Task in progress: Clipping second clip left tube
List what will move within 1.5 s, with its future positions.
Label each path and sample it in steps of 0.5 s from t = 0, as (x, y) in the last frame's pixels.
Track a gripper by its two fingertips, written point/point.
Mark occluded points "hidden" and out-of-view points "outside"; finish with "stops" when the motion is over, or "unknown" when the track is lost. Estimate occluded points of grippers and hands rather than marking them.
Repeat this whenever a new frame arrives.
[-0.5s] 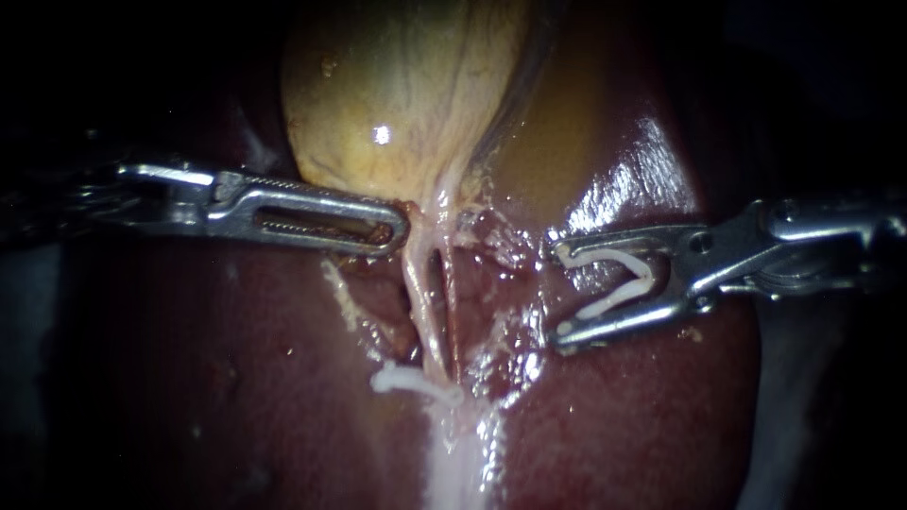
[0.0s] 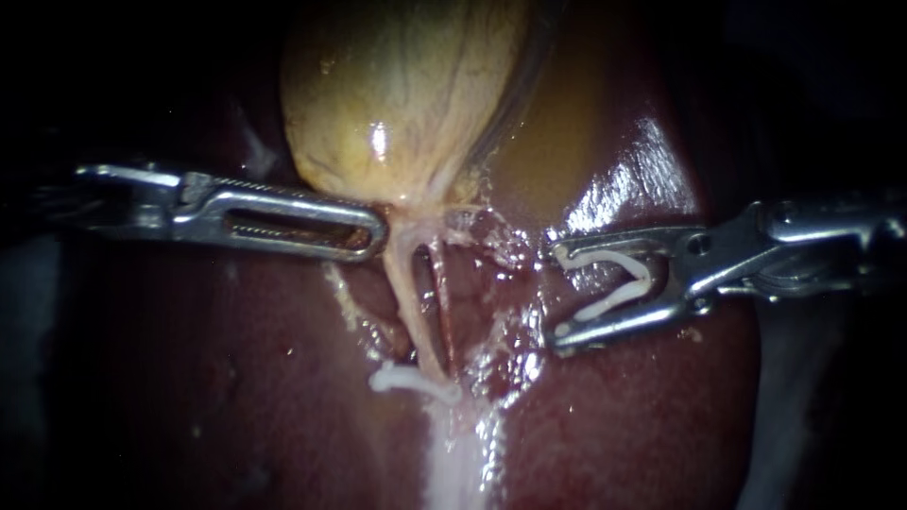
white surgical clip: (609, 282) (581, 290) (478, 331) (429, 361)
right gripper: (553, 246)/(550, 343) (524, 255)/(519, 350) (424, 297)/(417, 387) (386, 326)/(368, 412)

